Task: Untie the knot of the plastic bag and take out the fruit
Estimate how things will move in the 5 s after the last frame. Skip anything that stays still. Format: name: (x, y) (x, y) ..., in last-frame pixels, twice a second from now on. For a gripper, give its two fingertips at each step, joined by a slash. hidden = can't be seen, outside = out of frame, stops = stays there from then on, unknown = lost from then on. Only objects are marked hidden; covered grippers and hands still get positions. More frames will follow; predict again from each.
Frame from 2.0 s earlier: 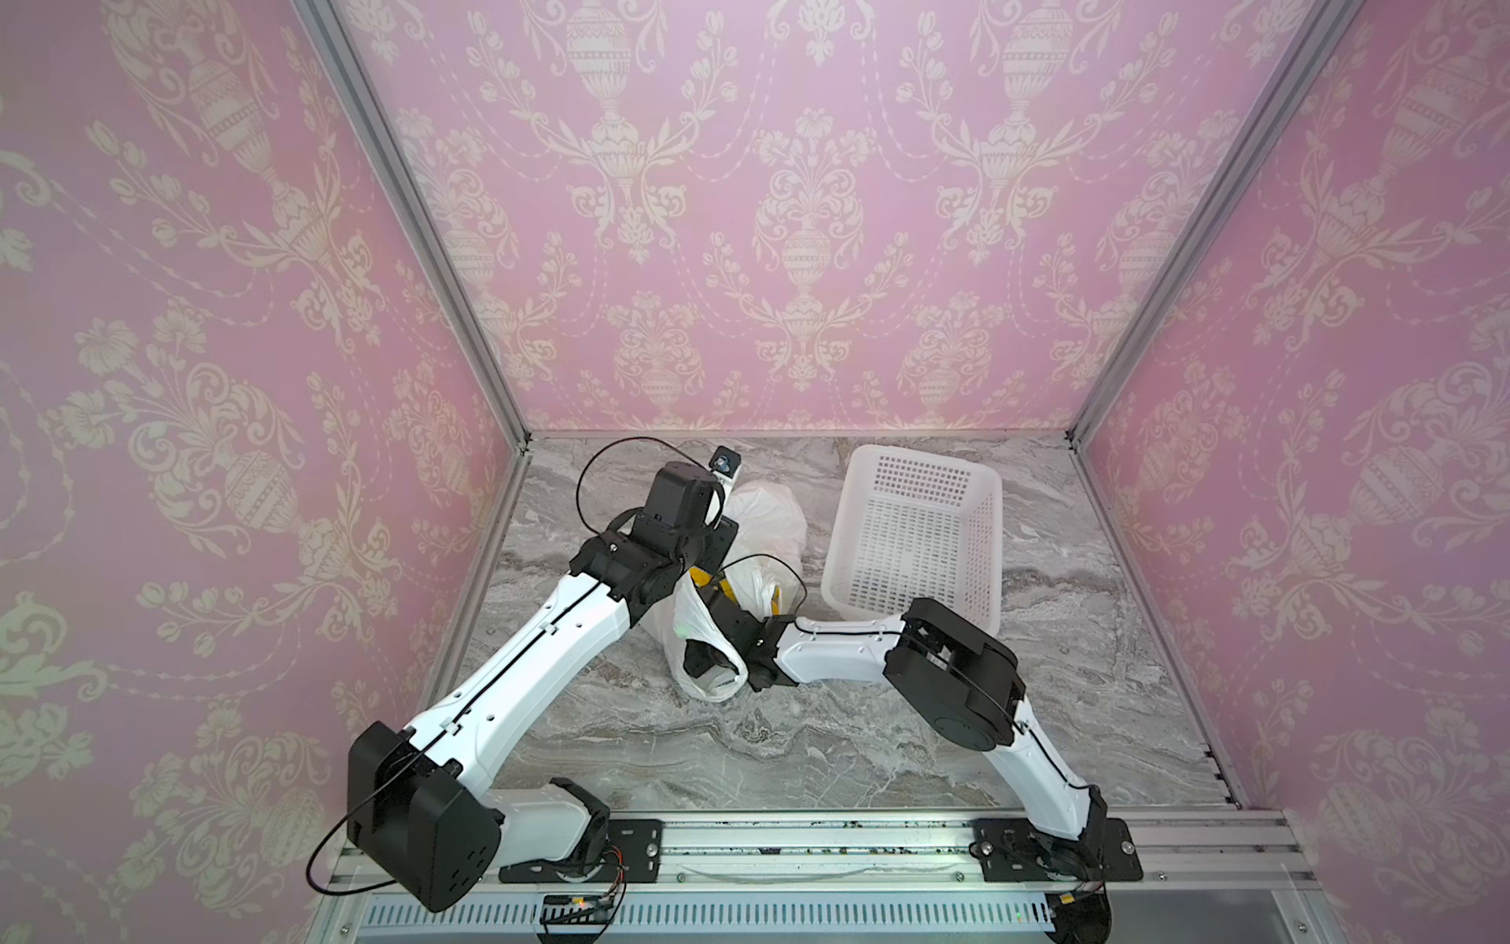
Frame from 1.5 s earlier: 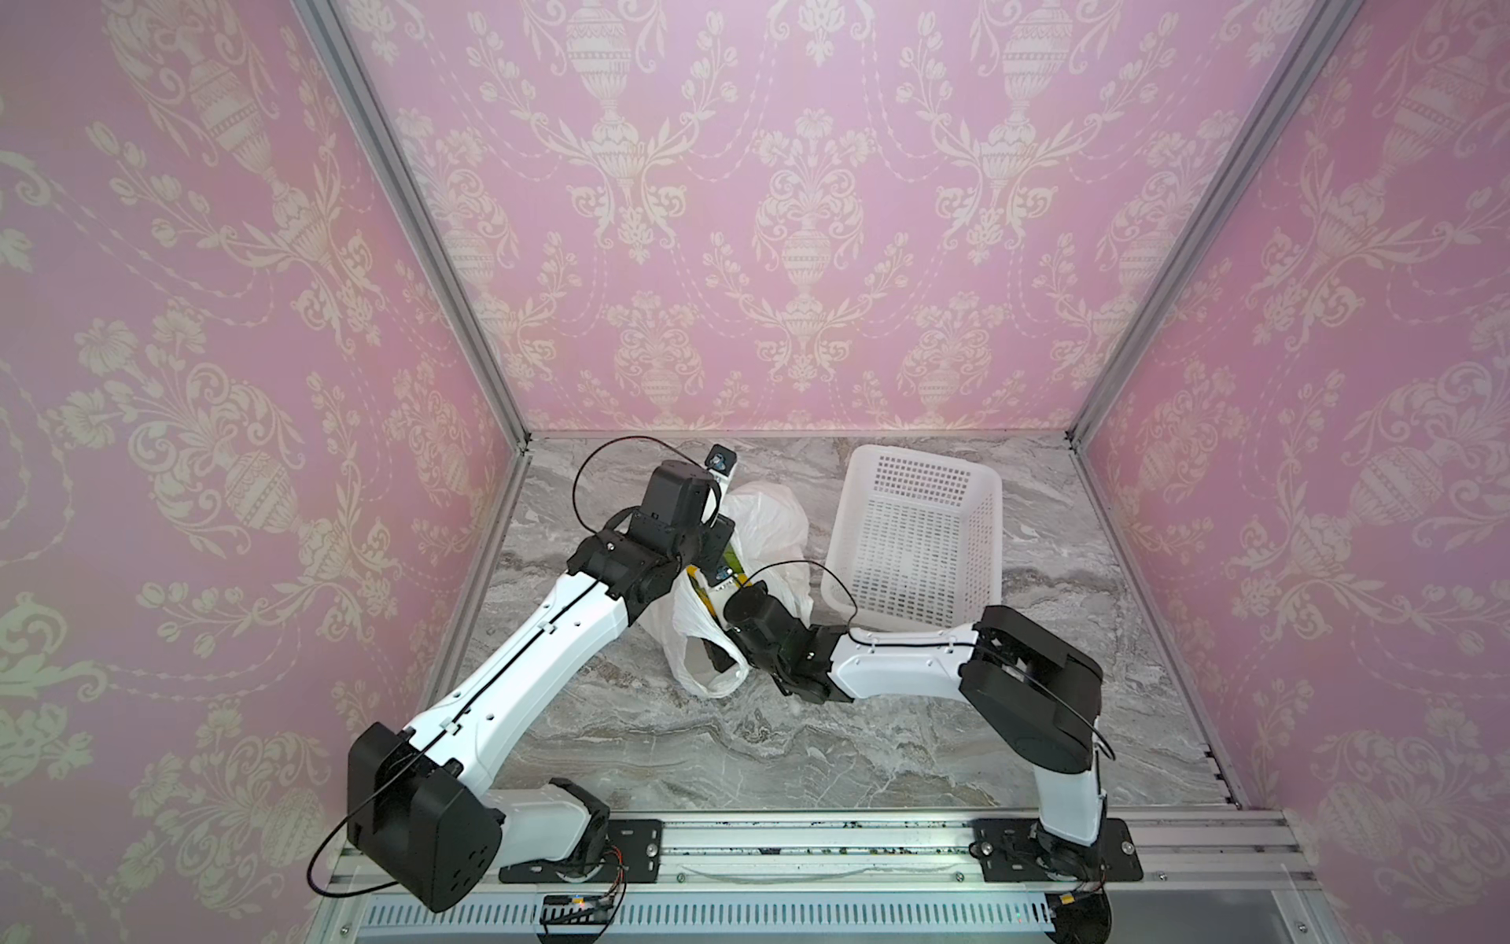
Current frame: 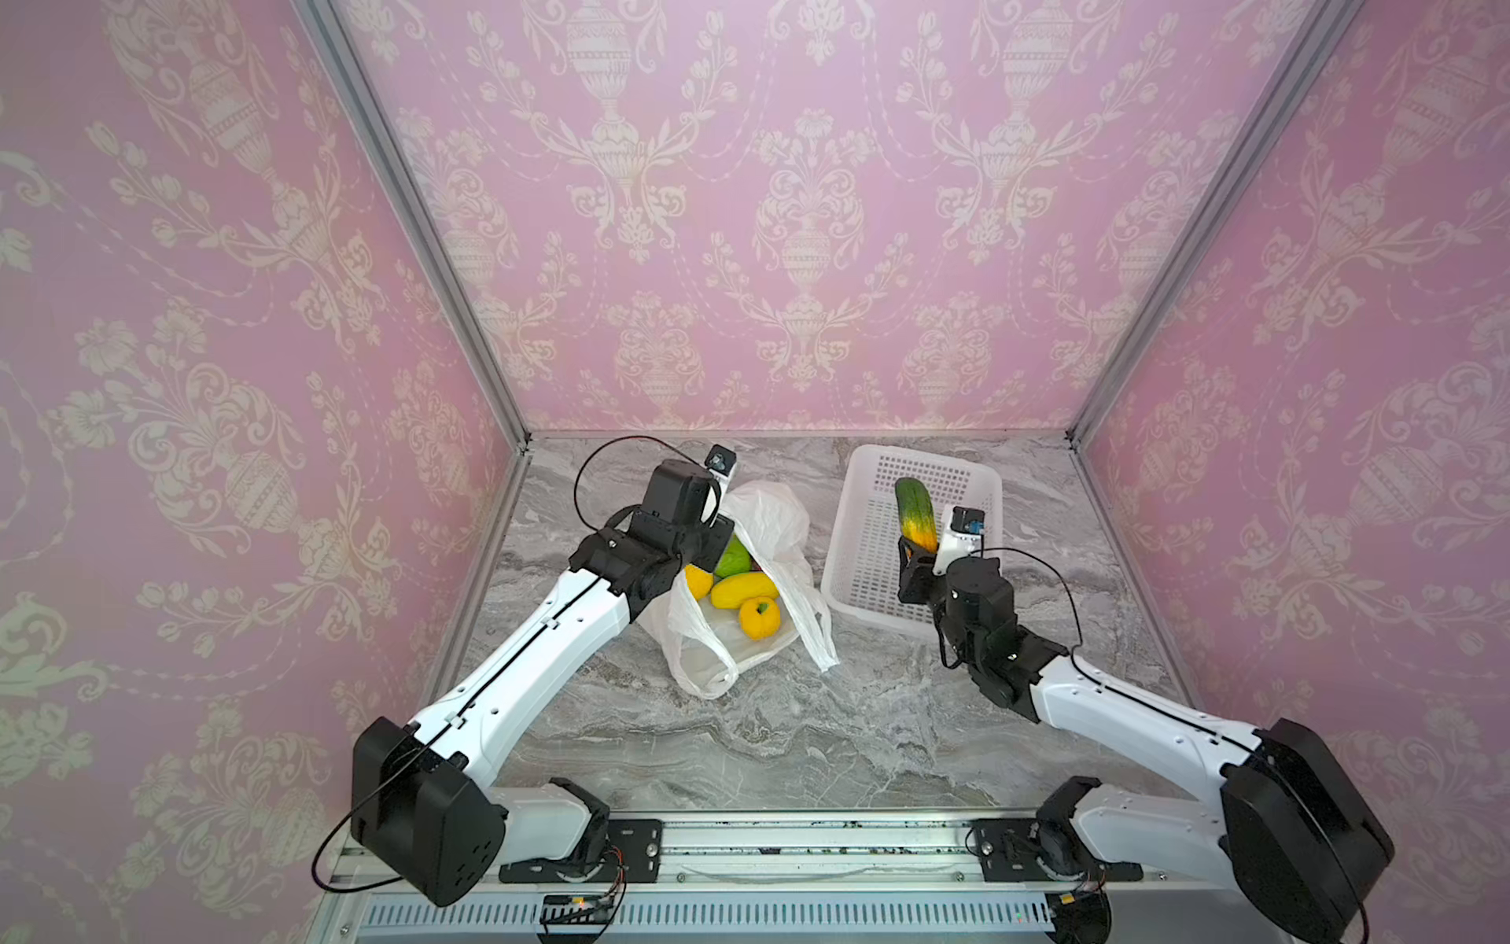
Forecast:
green and orange papaya: (915, 517) (887, 538) (876, 545) stops
robot's right gripper: (901, 541)/(921, 542) (879, 559)/(897, 562) (866, 560)/(884, 563) (857, 556)/(892, 561) (862, 557)/(894, 556) (802, 635)/(829, 602) (716, 658)/(743, 626) (721, 636)/(758, 613) (720, 630)/(773, 607) (732, 632)/(770, 616) (738, 630)/(771, 615)

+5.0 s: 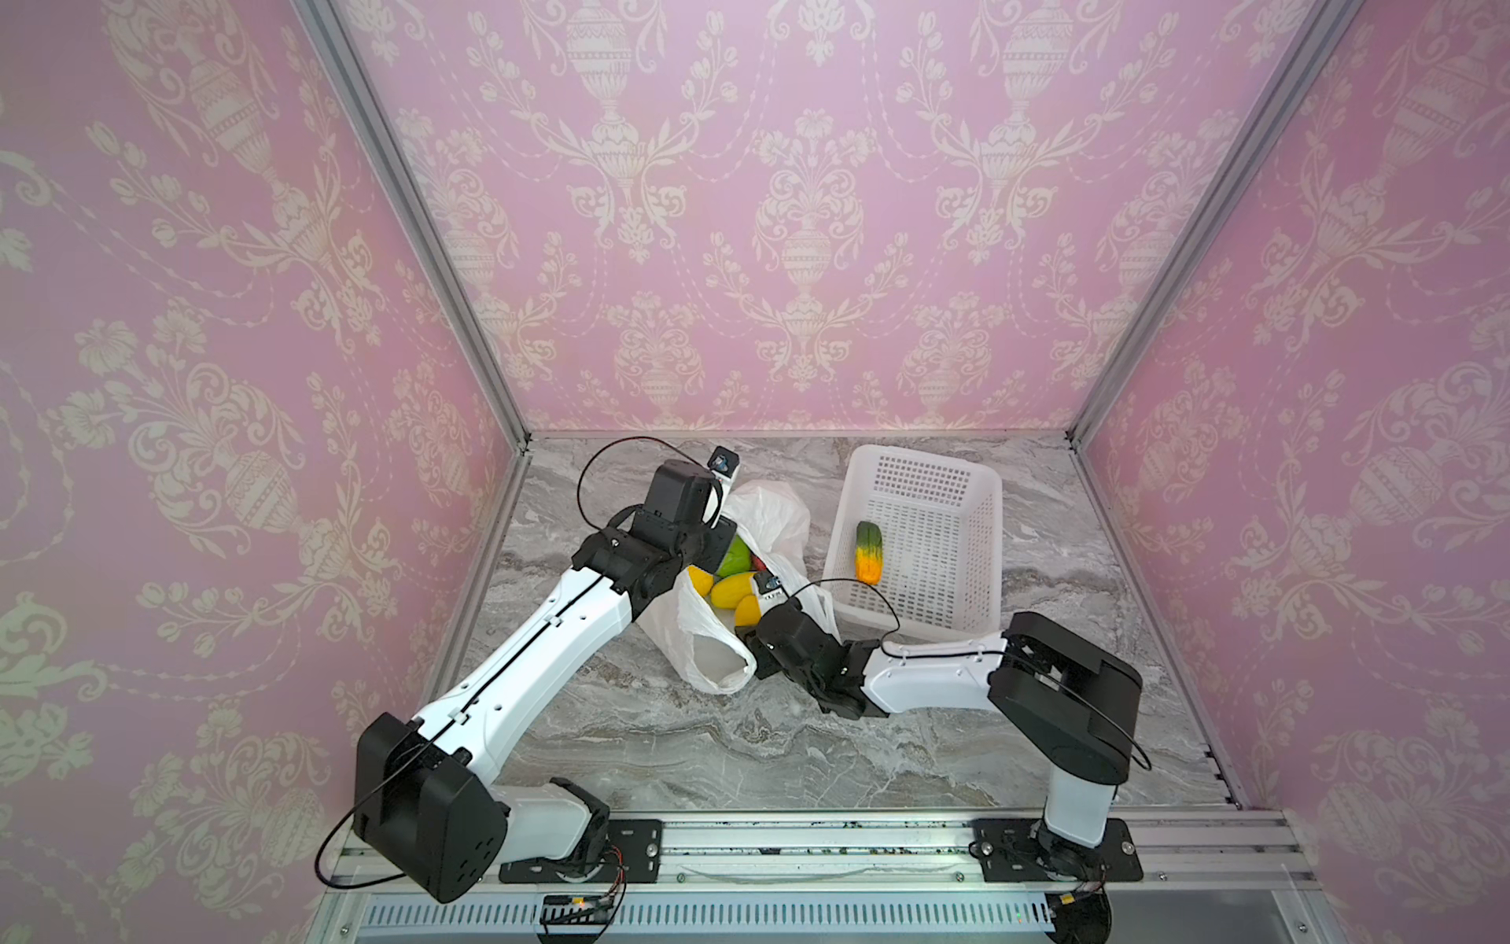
round yellow fruit with stem: (750, 614) (767, 609) (839, 572) (911, 536) (932, 512) (911, 519) (902, 528) (897, 533) hidden (899, 543) (899, 543)
robot's right gripper: (738, 630)/(771, 615) (749, 623)/(781, 608) (773, 586)/(805, 563) (885, 541)/(921, 536) (911, 515)/(944, 523) (891, 523)/(922, 530) (878, 535)/(910, 538) (877, 537)/(917, 542) (895, 525)/(949, 535) (939, 502)/(992, 522) (823, 595)/(856, 560)

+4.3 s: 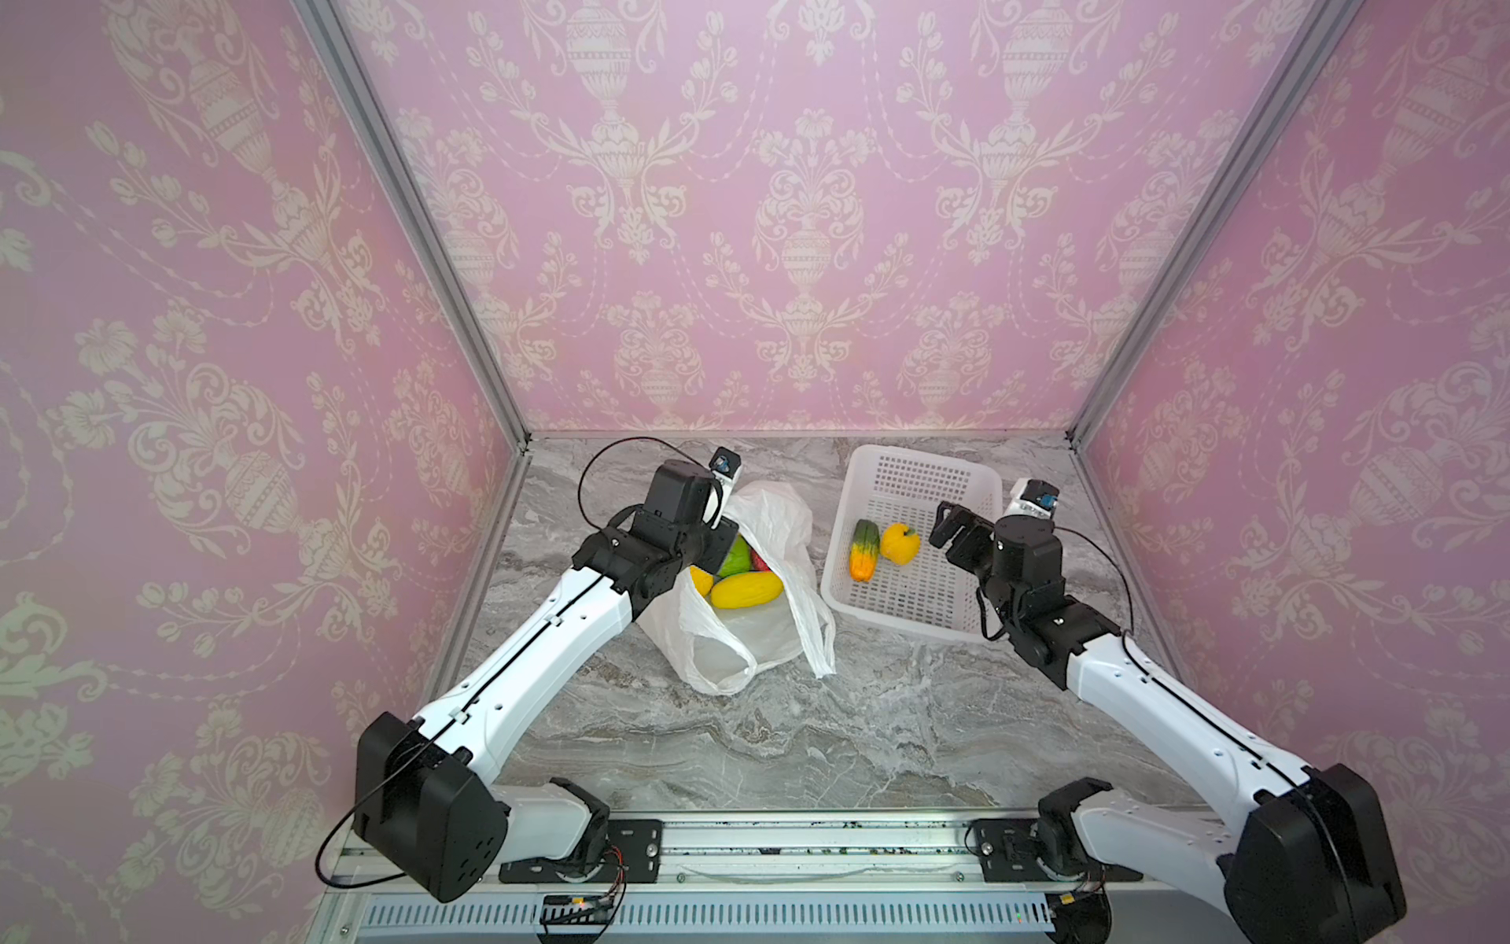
long yellow mango: (746, 590) (746, 590) (746, 590) (746, 590) (743, 588) hidden (724, 588) hidden (767, 590) (819, 574) (888, 548)
robot's right gripper: (941, 505)/(992, 531) (891, 529)/(941, 522) (786, 660)/(804, 611) (735, 652)/(751, 615) (728, 644)/(744, 608) (721, 625)/(746, 581) (720, 609)/(748, 564) (738, 601)/(754, 578) (748, 593)/(764, 572) (768, 603)/(781, 583) (865, 545)/(882, 535)

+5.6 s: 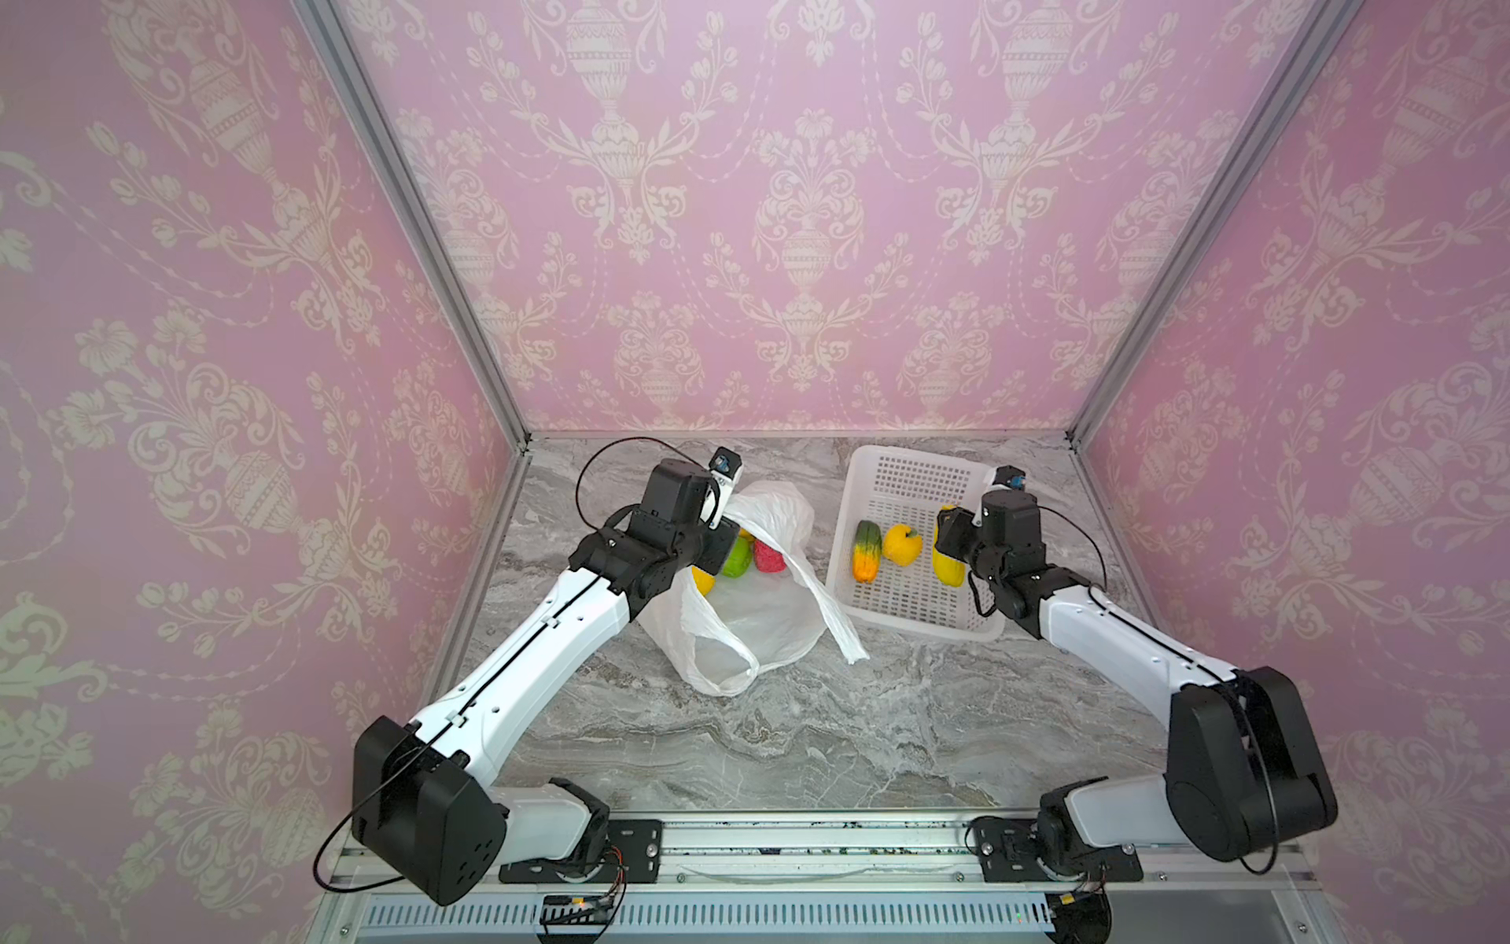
robot's right gripper: (940, 515)/(956, 521) (925, 535)/(942, 547) (918, 521)/(954, 547) (919, 512)/(965, 533) (873, 564)/(905, 544) (765, 624)/(790, 590) (725, 613)/(749, 588) (688, 610)/(723, 581) (669, 593)/(720, 567) (679, 576)/(730, 560) (690, 578)/(742, 573)

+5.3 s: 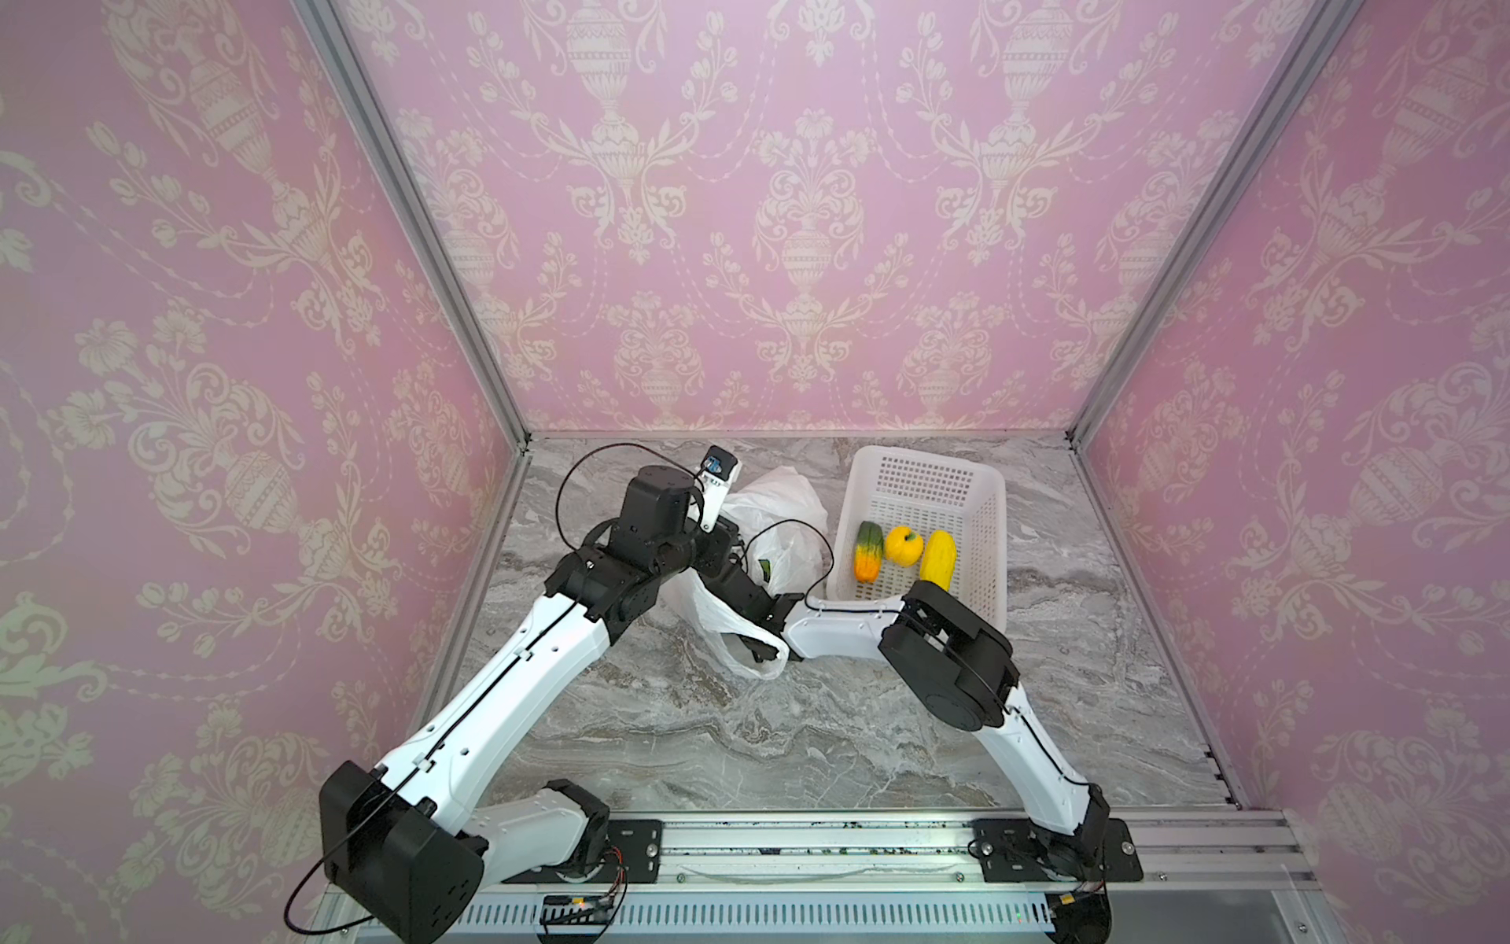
plump yellow lemon: hidden (750, 588) (767, 584) (813, 578) (903, 569) (965, 560) (944, 568) (911, 578) (902, 588) (918, 599) (918, 599)
robot's right gripper: (692, 582)/(739, 578) (715, 593)/(751, 588) (740, 583)/(774, 580) (785, 574)/(818, 567) (873, 557)/(908, 558) (948, 543)/(982, 562) (923, 521)/(955, 541) (883, 531)/(916, 552) (881, 541)/(919, 565) (880, 533)/(929, 549) (828, 576)/(869, 552)

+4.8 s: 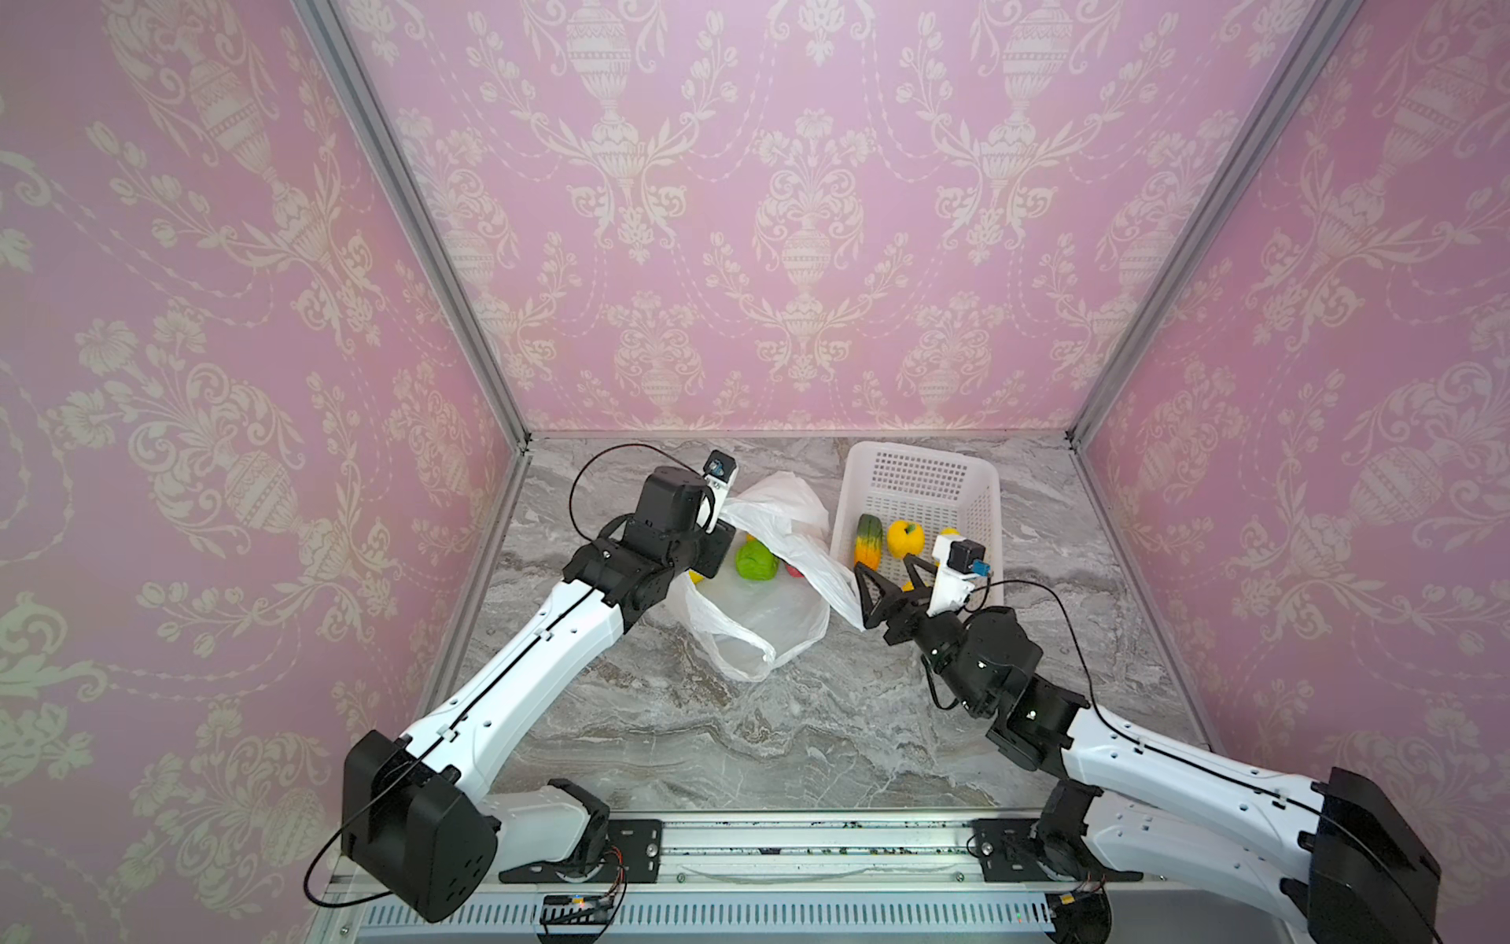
green fruit: (755, 559) (755, 559) (755, 559) (755, 559) (755, 559) (753, 561) (749, 564) hidden hidden hidden (783, 585)
robot's right gripper: (857, 565)/(903, 558) (801, 598)/(839, 560) (727, 628)/(759, 594) (719, 618)/(769, 580) (758, 603)/(778, 585) (721, 601)/(746, 584) (729, 572)/(784, 559) (725, 560)/(780, 552) (738, 562)/(778, 557) (760, 570)/(792, 567) (759, 580)/(794, 572)

